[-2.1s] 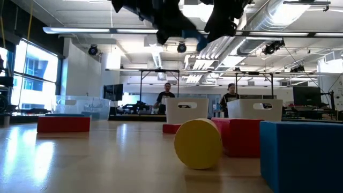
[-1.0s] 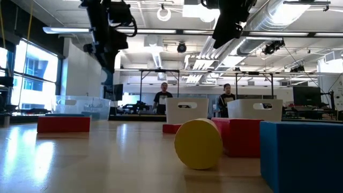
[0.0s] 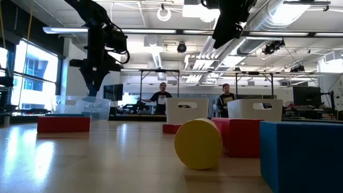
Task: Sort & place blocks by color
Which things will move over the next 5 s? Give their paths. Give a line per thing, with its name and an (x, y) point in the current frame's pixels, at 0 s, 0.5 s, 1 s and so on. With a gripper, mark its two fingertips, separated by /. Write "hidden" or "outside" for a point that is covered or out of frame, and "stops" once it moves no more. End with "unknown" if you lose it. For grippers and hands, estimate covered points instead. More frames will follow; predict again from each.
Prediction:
blue notched block: (91, 96) (91, 102) (91, 116) stops
flat yellow block: hidden hidden hidden hidden hidden hidden hidden (261, 115) (235, 87) (250, 90) (259, 102)
robot's left gripper: (91, 89)/(96, 90) (89, 89)/(97, 90) (100, 83)/(108, 83) (118, 71)/(125, 69) (122, 69)/(129, 67) (125, 68)/(132, 66) (125, 68)/(132, 66) (126, 68)/(133, 66) (132, 65)/(137, 61) (135, 61)/(139, 57) (129, 60)/(133, 55)
robot's right gripper: (214, 40)/(215, 48) (227, 43)/(224, 51) (264, 65)/(250, 71) (291, 95)/(267, 96) (300, 121)/(275, 118) (295, 129)/(272, 125) (293, 137)/(282, 136) (259, 118)/(256, 117) (233, 89)/(234, 87) (250, 91)/(253, 89) (254, 104)/(258, 103)

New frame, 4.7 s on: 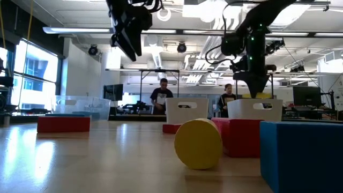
blue rectangular block: (65, 120) (65, 120) (65, 120) (65, 120) (65, 120) (65, 120) (67, 120) (71, 120) (90, 113) (136, 96) (164, 83)
flat red block: (64, 124) (64, 124) (64, 124) (64, 124) (64, 124) (63, 124) (65, 125) (63, 129) (58, 133) stops
flat yellow block: (257, 96) (261, 106) hidden hidden hidden hidden hidden hidden hidden hidden hidden
robot's left gripper: (135, 60)/(139, 56) (123, 60)/(127, 55) (107, 61)/(111, 57) (80, 86)/(83, 83) (66, 101)/(66, 98) (74, 105)/(74, 103) (67, 120)/(67, 121) (71, 123)/(72, 125) (78, 123)/(77, 124) (140, 98)/(142, 97) (171, 83)/(173, 80)
robot's right gripper: (254, 98)/(257, 96) (254, 105)/(259, 103) (244, 99)/(250, 97) (237, 91)/(243, 90) (236, 91)/(243, 90) (236, 91)/(243, 90) (237, 91)/(244, 90) (238, 91)/(244, 90) (237, 91)/(244, 91) (234, 90)/(241, 91) (231, 89)/(239, 91)

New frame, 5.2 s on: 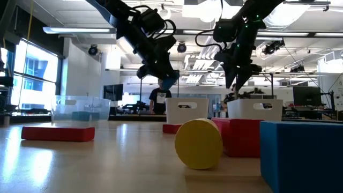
blue rectangular block: (170, 80) (147, 86) (120, 84) (94, 81) (87, 97) (81, 113) (80, 116) stops
robot's left gripper: (171, 81)/(174, 79) (147, 87)/(150, 85) (114, 79)/(117, 79) (93, 81)/(97, 82) (88, 83)/(93, 85) (90, 84)/(98, 85) (98, 76)/(106, 75) (104, 68)/(112, 63) (108, 66)/(115, 61) stops
robot's right gripper: (227, 88)/(236, 90) (221, 86)/(230, 88) (219, 84)/(228, 87) (217, 80)/(225, 85) (206, 70)/(211, 77) (190, 57)/(190, 63) (182, 68)/(176, 71) (184, 93)/(172, 91) (186, 111)/(173, 109) (186, 127)/(173, 124) (186, 135)/(180, 134)

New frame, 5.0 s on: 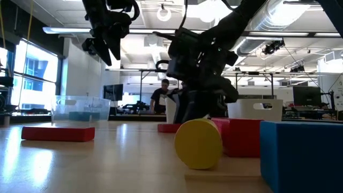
flat red block: (175, 128) (174, 120) (163, 96) (174, 83) (183, 94) (186, 101) hidden hidden hidden hidden hidden
robot's left gripper: (111, 66)/(118, 60) (111, 65)/(118, 61) (114, 65)/(120, 60) (116, 65)/(120, 60) (133, 59)/(138, 54) (144, 50)/(149, 47) (145, 50)/(150, 46) (144, 50)/(149, 47) (137, 55)/(142, 53) (130, 60)/(133, 58) (130, 60)/(134, 57)
robot's right gripper: (186, 135)/(180, 134) (181, 129)/(179, 128) (165, 97)/(166, 97) (175, 85)/(177, 84) (182, 95)/(184, 95) (185, 104)/(188, 104) (185, 104)/(191, 105) (180, 95)/(187, 98) (186, 84)/(193, 88) (195, 79)/(202, 83) (243, 69)/(241, 73)

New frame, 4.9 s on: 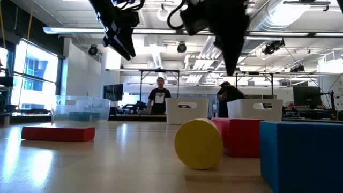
robot's right gripper: (231, 72)/(232, 76) (278, 60)/(271, 65) outside/(327, 45) outside outside outside outside outside outside outside outside

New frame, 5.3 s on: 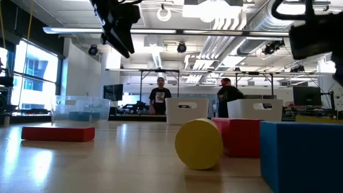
long yellow block: (328, 123) (260, 95) (243, 73) (244, 78) (251, 95) (256, 106) hidden hidden hidden hidden hidden
robot's left gripper: (129, 57)/(133, 54) (139, 52)/(142, 49) (140, 52)/(142, 49) (142, 50)/(144, 48) (151, 43)/(154, 40) (151, 42)/(155, 39) (147, 46)/(151, 43) (135, 51)/(136, 48) (127, 41)/(122, 32) (109, 45)/(96, 32) (89, 92)/(70, 88)
robot's right gripper: outside (263, 99)/(267, 100) (243, 76)/(247, 77) (239, 79)/(242, 79) (247, 100)/(250, 100) (249, 108)/(253, 108) (243, 97)/(251, 97) (229, 80)/(237, 81) (215, 67)/(223, 70) (213, 64)/(221, 68) (213, 62)/(220, 66)

